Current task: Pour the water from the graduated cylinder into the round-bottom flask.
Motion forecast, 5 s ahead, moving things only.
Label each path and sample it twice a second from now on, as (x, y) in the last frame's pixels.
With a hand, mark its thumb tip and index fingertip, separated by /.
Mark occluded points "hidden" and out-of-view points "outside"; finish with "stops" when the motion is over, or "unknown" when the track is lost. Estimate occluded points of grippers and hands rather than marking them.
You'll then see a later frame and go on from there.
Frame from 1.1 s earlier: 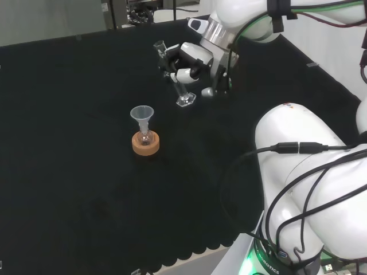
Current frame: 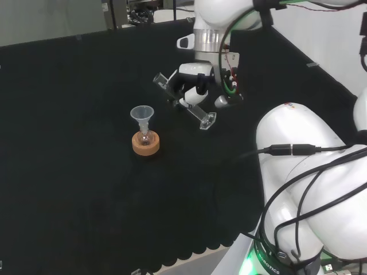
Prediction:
clear graduated cylinder: (184, 100) (184, 104) (184, 107) (183, 111) (184, 110) (184, 110) (184, 109) stops
white and black robot hand: (175, 104)/(170, 90) (176, 108)/(170, 95) (178, 112)/(169, 100) (179, 117)/(168, 105) stops

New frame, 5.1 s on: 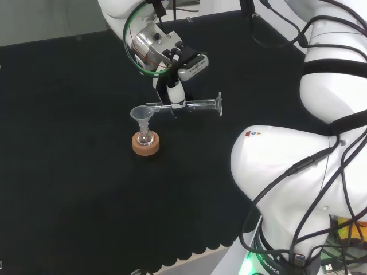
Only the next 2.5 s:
clear graduated cylinder: (183, 106) (183, 106) (183, 105) (183, 104) (182, 102) (181, 99)
white and black robot hand: (179, 114)/(166, 104) (178, 114)/(166, 104) (178, 113)/(166, 104) (177, 113)/(165, 103) (177, 110)/(164, 99) (176, 106)/(164, 94)

